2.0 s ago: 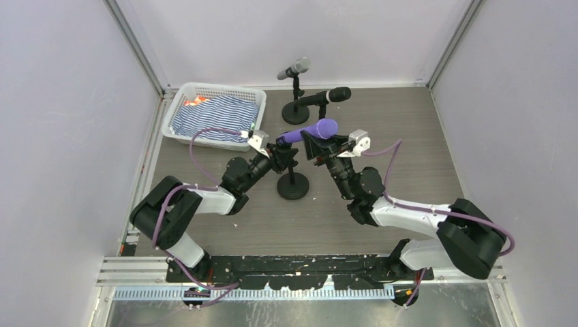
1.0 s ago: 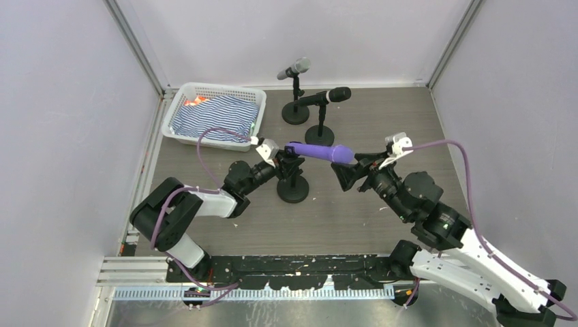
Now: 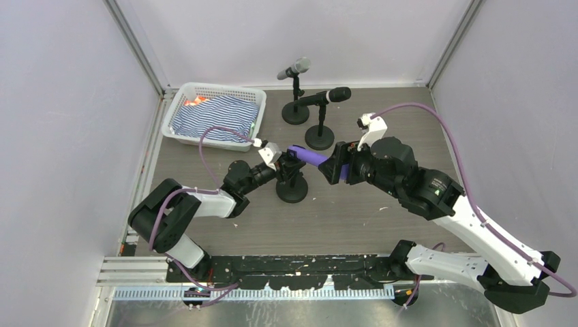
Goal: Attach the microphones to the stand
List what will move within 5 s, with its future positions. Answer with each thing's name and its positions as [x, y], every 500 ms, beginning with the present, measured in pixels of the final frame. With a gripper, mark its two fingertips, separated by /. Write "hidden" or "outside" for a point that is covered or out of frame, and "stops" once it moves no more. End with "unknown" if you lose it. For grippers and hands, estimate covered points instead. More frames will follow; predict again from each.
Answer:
purple microphone: [323, 162] [323, 163] [323, 163] [322, 161] [317, 155] [314, 150] [310, 147] [304, 144] [300, 143] [299, 143] [302, 152]
robot's left gripper: [301, 156]/[305, 161] [302, 157]/[306, 162] [303, 156]/[307, 161] [303, 155]/[306, 160] [299, 151]/[304, 156] [298, 151]/[303, 155] [298, 150]/[302, 154] [299, 149]/[303, 154] [299, 149]/[303, 154] [299, 149]/[303, 154] [309, 161]/[315, 169]
robot's right gripper: [321, 166]/[343, 161] [320, 168]/[339, 164] [323, 169]/[338, 166] [321, 168]/[336, 164] [317, 164]/[331, 160] [312, 161]/[326, 157] [310, 159]/[324, 155] [301, 156]/[315, 152] [297, 155]/[310, 150] [295, 154]/[307, 149] [295, 155]/[317, 146]

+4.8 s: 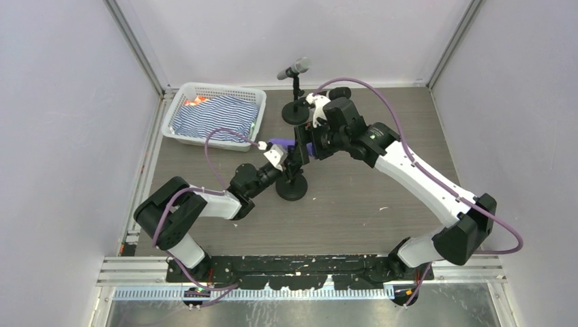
purple microphone: [301, 146] [305, 163] [306, 169] [306, 163] [305, 154] [296, 131] [285, 109] stops
black round-base microphone stand: [291, 178] [300, 184] [306, 187] [306, 186] [305, 177] [298, 157] [289, 139] stops
robot's left gripper: [303, 153]/[307, 158] [311, 169]/[321, 187] [299, 174]/[313, 196] [302, 174]/[314, 191] [313, 173]/[315, 176] [298, 143]/[300, 145] [293, 126]/[300, 131] [274, 128]/[293, 139] [229, 129]/[255, 129] [210, 175]/[237, 171] [195, 180]/[224, 172]
robot's right gripper: [293, 157]/[313, 149] [306, 155]/[328, 143] [311, 157]/[333, 145] [317, 158]/[340, 146] [330, 149]/[353, 137] [333, 149]/[357, 138] [337, 148]/[362, 137] [339, 141]/[369, 134] [353, 140]/[380, 146] [377, 147]/[403, 159] [377, 157]/[403, 165]

